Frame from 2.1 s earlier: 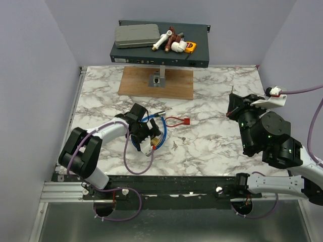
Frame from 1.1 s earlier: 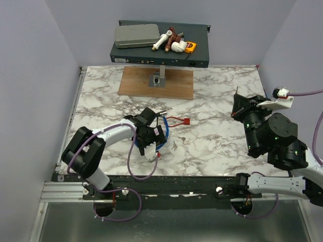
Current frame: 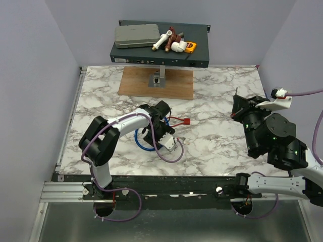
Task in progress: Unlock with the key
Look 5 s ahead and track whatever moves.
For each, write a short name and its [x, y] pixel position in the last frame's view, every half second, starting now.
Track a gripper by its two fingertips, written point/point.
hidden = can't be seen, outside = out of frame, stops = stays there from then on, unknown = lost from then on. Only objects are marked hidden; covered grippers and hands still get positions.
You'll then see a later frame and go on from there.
brass padlock: hidden hidden hidden hidden hidden [160, 135] [160, 121] [157, 117] [154, 118] [150, 114] [142, 105]
small silver key: [236, 93] [236, 93] [236, 93] [236, 92] [236, 93] [234, 93] [219, 97] [190, 108] [179, 112] [174, 118] [171, 124]
robot's left gripper: [163, 135]/[154, 145] [159, 131]/[150, 141] [158, 134]/[151, 140] [160, 135]/[152, 143] [158, 137]/[153, 141] [160, 131]/[157, 138] [156, 128]/[156, 135] [151, 119]/[151, 128] [150, 120]/[150, 129] [147, 117]/[149, 127] [140, 107]/[144, 116]
robot's right gripper: [236, 95]/[236, 95] [236, 95]/[236, 95] [236, 95]/[236, 95] [236, 94]/[236, 94] [235, 95]/[235, 95] [235, 94]/[235, 94] [226, 96]/[226, 96] [190, 109]/[190, 109] [181, 115]/[181, 115] [177, 120]/[177, 120] [173, 125]/[173, 125]

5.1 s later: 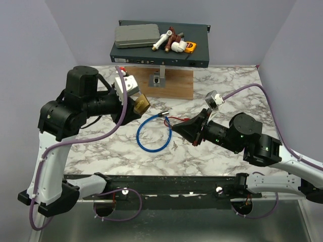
brass padlock: [140, 103] [135, 102] [133, 97] [132, 99] stops
small silver key: [170, 126] [150, 120] [146, 120] [142, 120] [141, 117] [140, 115] stops
robot's left gripper: [136, 105]/[141, 114] [132, 104]/[138, 114] [128, 99]/[135, 108] [129, 101]/[135, 111] [129, 102]/[135, 112] [129, 103]/[135, 112] [128, 102]/[135, 112] stops
robot's right gripper: [172, 126]/[172, 126] [153, 122]/[153, 122] [150, 122]/[150, 122] [146, 122]/[146, 122] [144, 119]/[144, 119] [143, 116]/[143, 116] stops

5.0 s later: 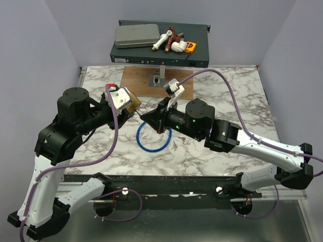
robot's right gripper: [142, 115]/[142, 115] [142, 115]/[142, 115] [142, 115]/[142, 115] [139, 116]/[139, 116] [136, 117]/[136, 117] [138, 118]/[138, 118] [139, 118]/[139, 118] [139, 118]/[139, 118] [140, 114]/[140, 114] [144, 117]/[144, 117] [143, 118]/[143, 118]

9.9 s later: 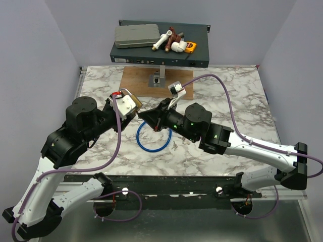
brass padlock: [132, 100] [132, 100] [132, 101] [134, 103] [137, 105] [147, 118] [140, 131] [143, 136] stops
small silver key: [137, 112] [137, 112] [138, 112] [139, 113] [143, 114] [156, 124] [152, 133] hidden hidden hidden hidden
robot's left gripper: [128, 105]/[135, 114] [128, 104]/[136, 113] [131, 107]/[138, 116] [132, 108]/[138, 117] [131, 106]/[141, 121] [128, 112]/[136, 140] [138, 119]/[141, 146] [142, 126]/[144, 149] [145, 136]/[144, 153] [146, 141]/[146, 143] [146, 140]/[146, 143]
robot's right gripper: [140, 113]/[140, 113] [140, 110]/[140, 110] [139, 112]/[144, 110] [138, 108]/[144, 105] [140, 106]/[141, 106] [149, 117]/[150, 116] [143, 130]/[144, 129] [145, 137]/[145, 135] [145, 136]/[145, 134] [143, 138]/[143, 136] [146, 135]/[147, 124]

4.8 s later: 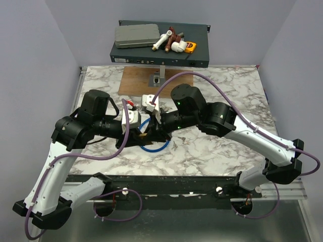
brass padlock: [142, 138] [142, 138] [142, 138] [142, 139] [141, 139] [140, 139] [138, 140] [138, 133] [139, 130] [143, 131] [143, 130]
small silver key: hidden [155, 138] [155, 138] [154, 138] [153, 138] [152, 139] [150, 140] [149, 132] [151, 129] [156, 131] hidden
robot's left gripper: [146, 140]/[146, 143] [146, 140]/[146, 143] [146, 140]/[146, 143] [146, 140]/[146, 143] [145, 140]/[145, 143] [144, 140]/[144, 144] [144, 141]/[144, 144] [142, 131]/[142, 135] [142, 129]/[142, 132] [150, 132]/[150, 136] [150, 133]/[150, 136]
robot's right gripper: [143, 139]/[143, 134] [161, 133]/[162, 123] [155, 137]/[156, 129] [155, 139]/[156, 129] [155, 137]/[155, 136] [151, 137]/[151, 137] [147, 139]/[147, 139] [147, 129]/[147, 129] [150, 131]/[151, 125] [154, 134]/[153, 122] [150, 133]/[149, 123]

